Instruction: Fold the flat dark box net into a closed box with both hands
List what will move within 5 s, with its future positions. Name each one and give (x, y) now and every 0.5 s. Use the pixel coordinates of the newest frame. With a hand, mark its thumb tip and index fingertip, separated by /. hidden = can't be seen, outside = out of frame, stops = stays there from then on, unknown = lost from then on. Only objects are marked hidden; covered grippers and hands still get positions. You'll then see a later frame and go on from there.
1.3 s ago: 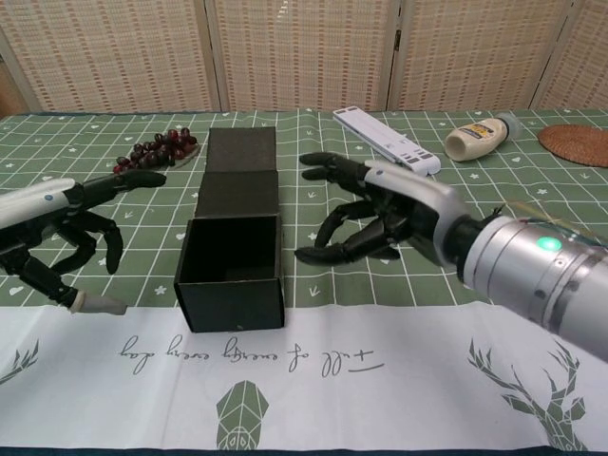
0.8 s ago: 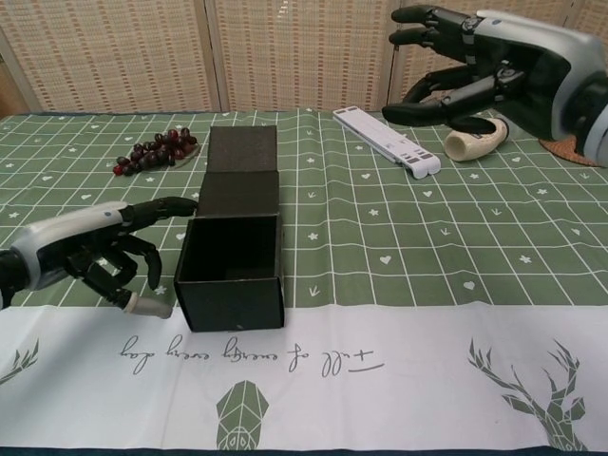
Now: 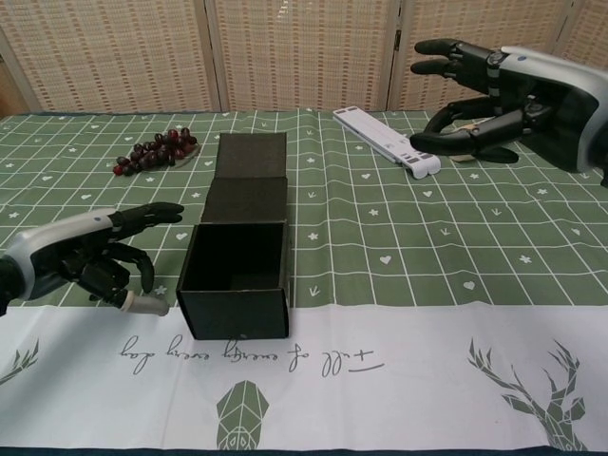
black cardboard box with hinged lid: (240, 243) (240, 244) (243, 242) (250, 232) (267, 224) (266, 251) (255, 248) (244, 253) (234, 259) (235, 247) (243, 247)
left hand: (167, 309)/(183, 208) (194, 317)/(199, 220) (215, 312)/(204, 222) (204, 308)/(204, 207) (201, 327)/(218, 201) (222, 321)/(224, 204) (222, 283)/(215, 190) (201, 282)/(202, 188) (167, 291)/(182, 189) (101, 302)/(144, 190) (92, 300)/(135, 186)
right hand: (410, 141)/(415, 47) (418, 142)/(422, 49) (421, 163)/(421, 79) (392, 210)/(389, 138) (328, 202)/(324, 137) (241, 176)/(249, 94) (208, 201)/(205, 99) (227, 238)/(200, 142) (246, 264)/(202, 183) (258, 261)/(219, 208) (272, 263)/(238, 222)

